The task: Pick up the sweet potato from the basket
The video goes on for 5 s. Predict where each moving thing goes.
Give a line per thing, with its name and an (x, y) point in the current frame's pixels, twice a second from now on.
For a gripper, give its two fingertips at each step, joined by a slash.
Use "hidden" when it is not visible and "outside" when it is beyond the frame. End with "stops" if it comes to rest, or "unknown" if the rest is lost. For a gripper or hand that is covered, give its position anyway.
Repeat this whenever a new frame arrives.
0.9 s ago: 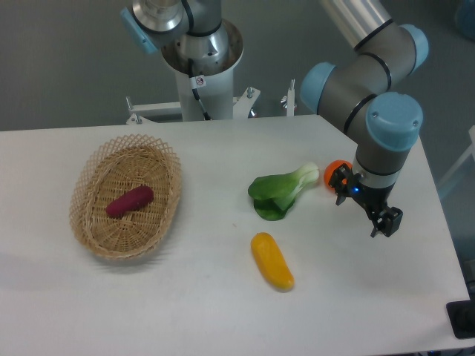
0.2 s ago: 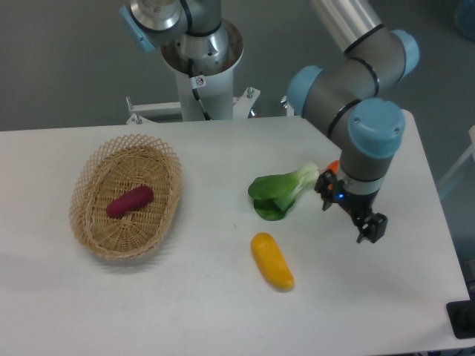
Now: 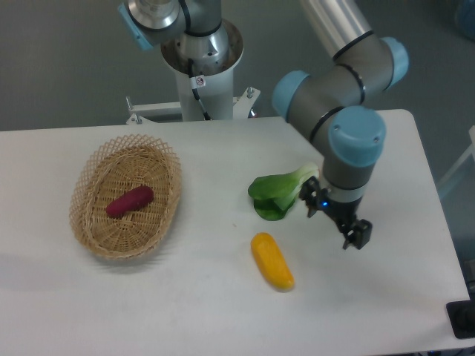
purple sweet potato: (130, 201) (130, 201) (130, 201) (130, 201) (130, 201) (130, 201) (130, 202) (131, 206) (133, 206) (152, 206) (197, 204)
gripper: (347, 245)/(313, 215) (304, 257)/(272, 228) (240, 251)/(210, 222) (193, 240)/(165, 211) (155, 224)/(127, 196) (140, 216)/(114, 188) (143, 216)/(117, 190) (138, 210)/(128, 201) (133, 208)/(130, 205) (154, 208)/(151, 205) (199, 205)/(196, 203)

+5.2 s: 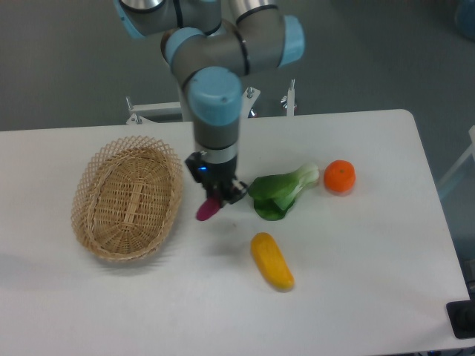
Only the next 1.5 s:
purple sweet potato: (217, 202) (260, 210) (300, 218) (310, 222)
gripper: (220, 201)/(216, 198) (274, 199)/(270, 196) (306, 219)/(301, 216) (329, 229)/(324, 224)

